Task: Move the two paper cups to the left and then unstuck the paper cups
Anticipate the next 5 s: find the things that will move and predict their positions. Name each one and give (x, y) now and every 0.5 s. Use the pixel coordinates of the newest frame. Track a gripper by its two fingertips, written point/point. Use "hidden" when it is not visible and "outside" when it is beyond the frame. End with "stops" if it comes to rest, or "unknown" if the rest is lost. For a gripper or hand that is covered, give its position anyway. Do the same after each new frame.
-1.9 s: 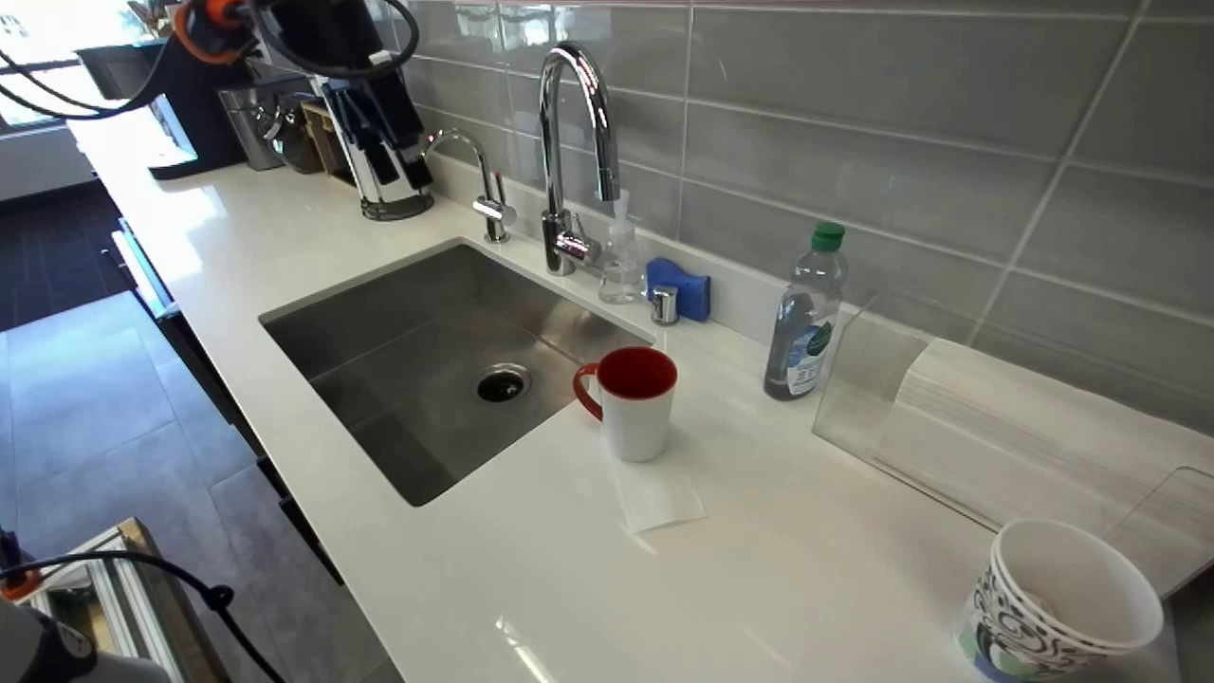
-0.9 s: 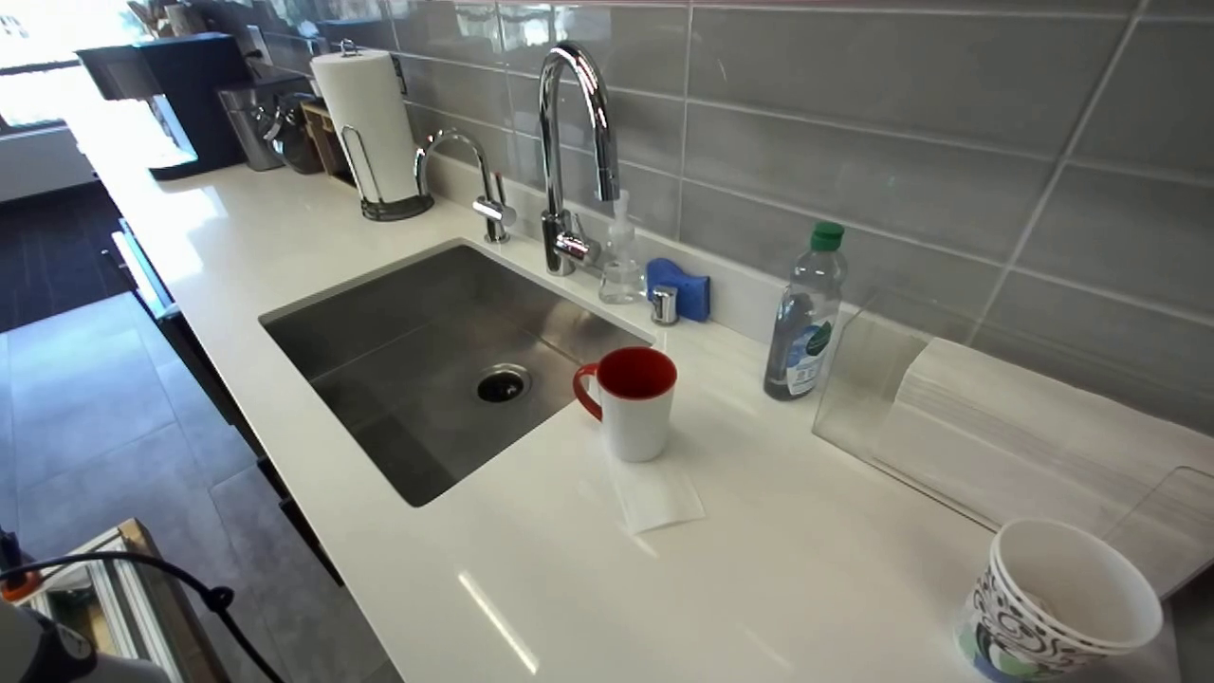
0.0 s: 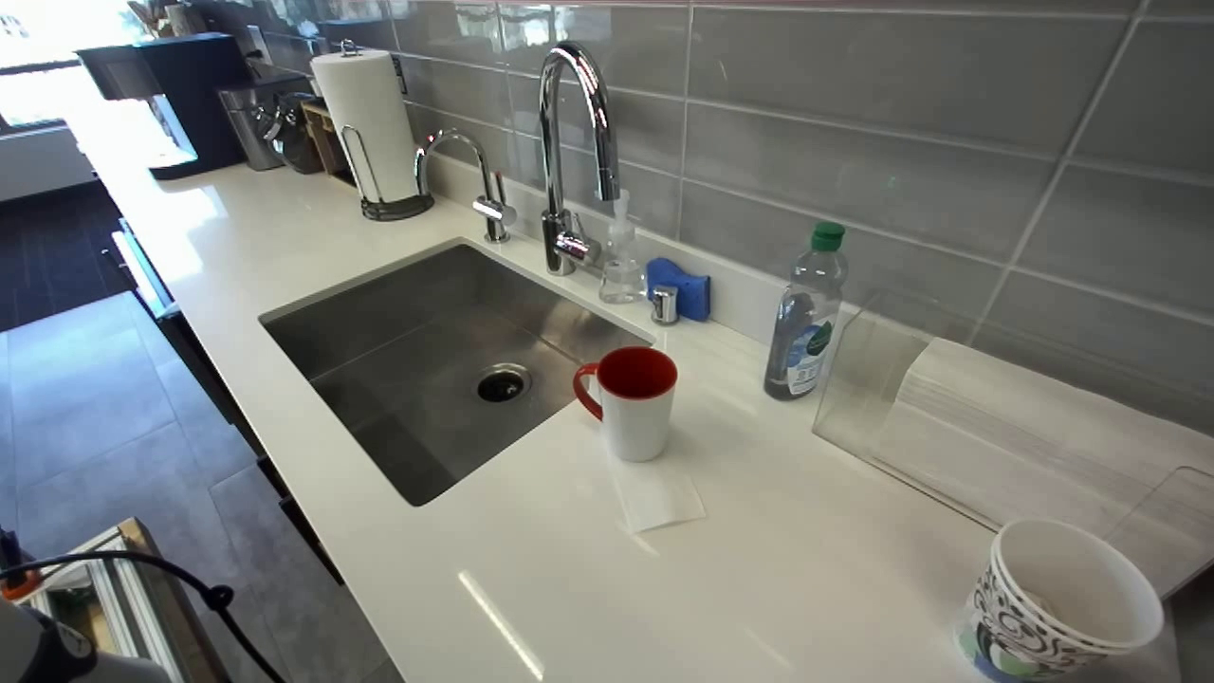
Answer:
patterned paper cup: (1041, 613) (1041, 613) (1041, 613) (1041, 613) (1041, 613) (1041, 613) (1041, 613) (1040, 612) (1035, 610) (993, 582) (938, 546)
patterned paper cup: (1055, 603) (1055, 603) (1055, 603) (1055, 603) (1055, 603) (1055, 603) (1055, 603) (1053, 602) (1048, 599) (1004, 570) (946, 534)
gripper: outside (625, 138)/(564, 107) (754, 315)/(697, 263) (849, 433)/(784, 367) (866, 439)/(798, 374) (913, 450)/(845, 388) (1022, 508)/(938, 440) (1066, 543)/(973, 473) (1023, 540)/(971, 497) (1018, 526)/(984, 496) (969, 471)/(966, 468)

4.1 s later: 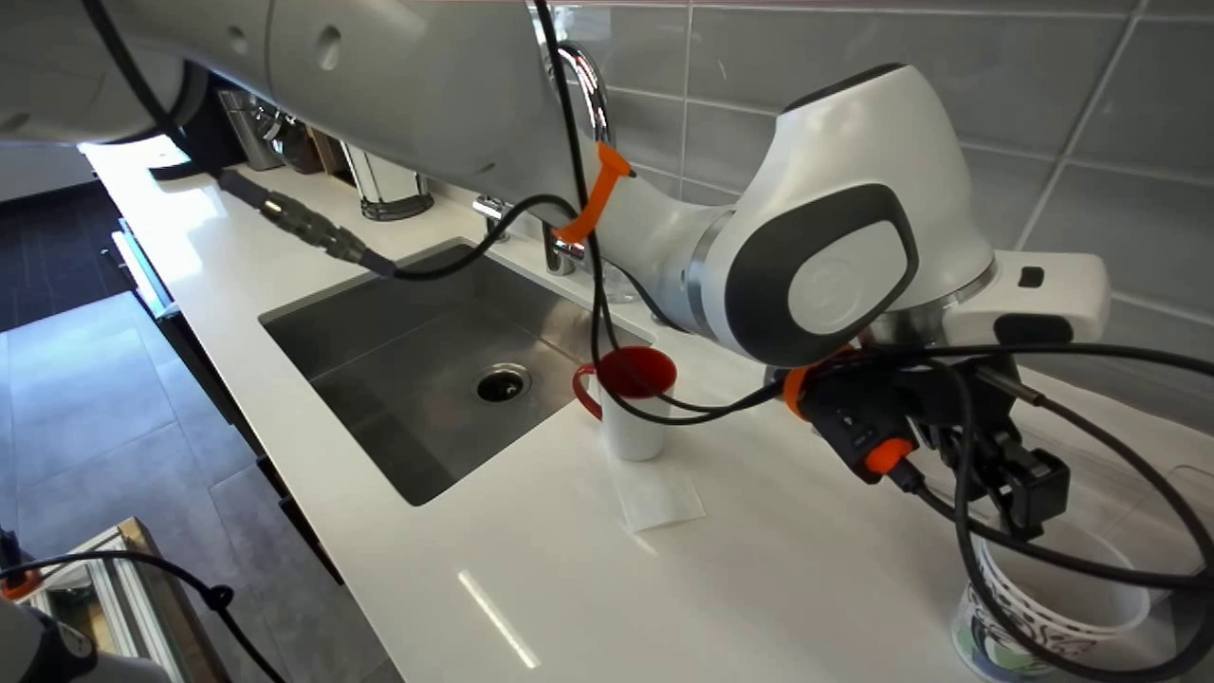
patterned paper cup: (1034, 609) (978, 573) (923, 536) (858, 500) (808, 471) (796, 457) (795, 449) (796, 441) (803, 431) (813, 419) (808, 411)
patterned paper cup: (1047, 598) (989, 561) (930, 524) (864, 488) (813, 459) (802, 445) (801, 438) (802, 430) (809, 420) (818, 409) (813, 402)
gripper: (1024, 534)/(979, 496) (1005, 515)/(984, 496) (944, 459)/(941, 456) (838, 418)/(835, 416) (793, 401)/(790, 398) (790, 388)/(787, 385) (789, 388)/(787, 385) (788, 383)/(786, 380) (791, 357)/(788, 355) (801, 352)/(798, 350) (797, 349)/(795, 347)

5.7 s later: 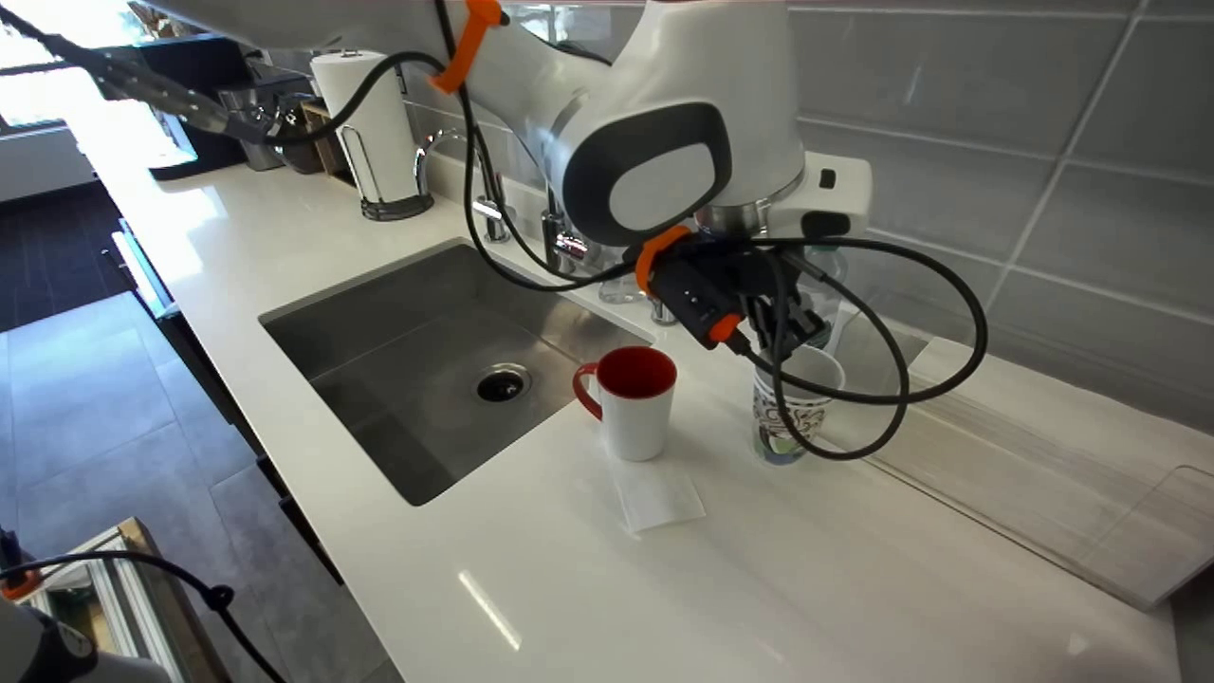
patterned paper cup: (791, 410) (791, 410) (791, 410) (791, 410) (791, 410) (789, 411) (781, 415) (766, 426) (752, 436) (746, 437) (742, 434)
patterned paper cup: (795, 400) (795, 400) (795, 400) (795, 400) (795, 400) (793, 401) (785, 404) (772, 414) (761, 421) (765, 403) (797, 351)
gripper: (780, 359)/(771, 351) (796, 364)/(759, 331) (785, 363)/(758, 339) (775, 364)/(759, 349) (773, 362)/(762, 352) (770, 354)/(768, 353) (769, 355)/(767, 353) (760, 365)/(759, 363) (737, 369)/(735, 367) (735, 365)/(733, 364) (766, 291)/(763, 290)

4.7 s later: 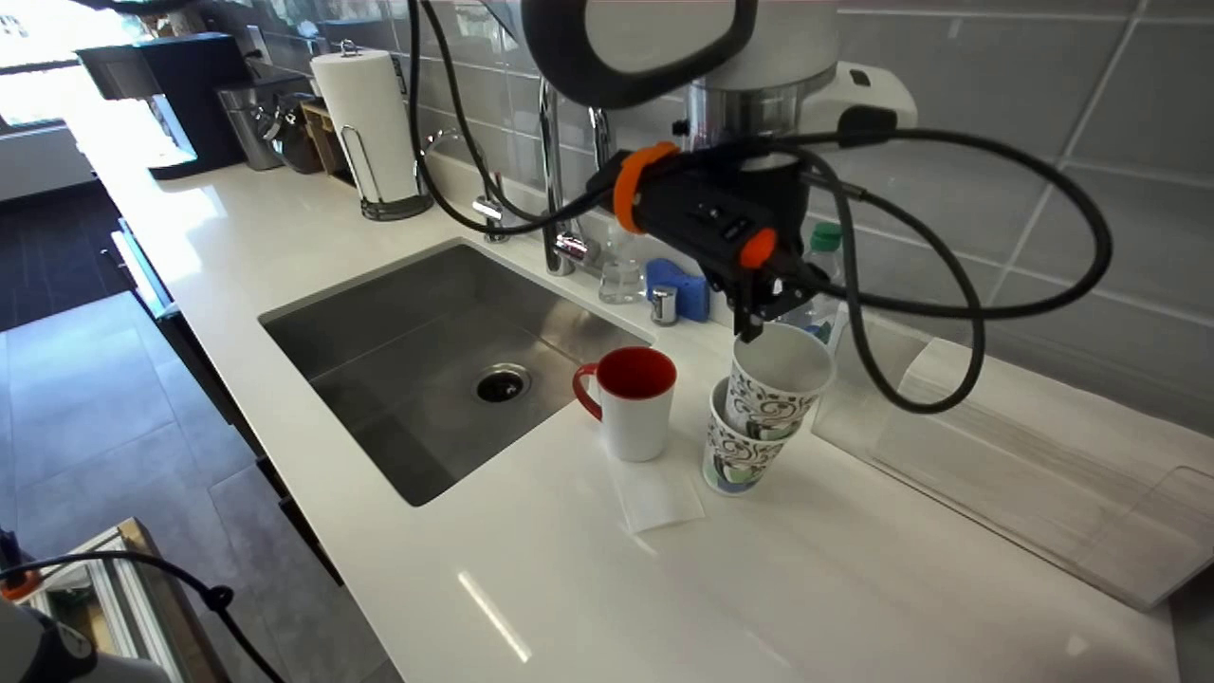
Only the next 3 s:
patterned paper cup: (774, 387) (817, 320) (852, 367) (859, 439) (847, 477) (842, 490) (842, 490)
gripper: (748, 337)/(746, 336) (780, 260)/(777, 259) (823, 276)/(820, 275) (832, 382)/(829, 380) (818, 435)/(815, 432) (842, 406)/(803, 375) (809, 329)/(741, 281)

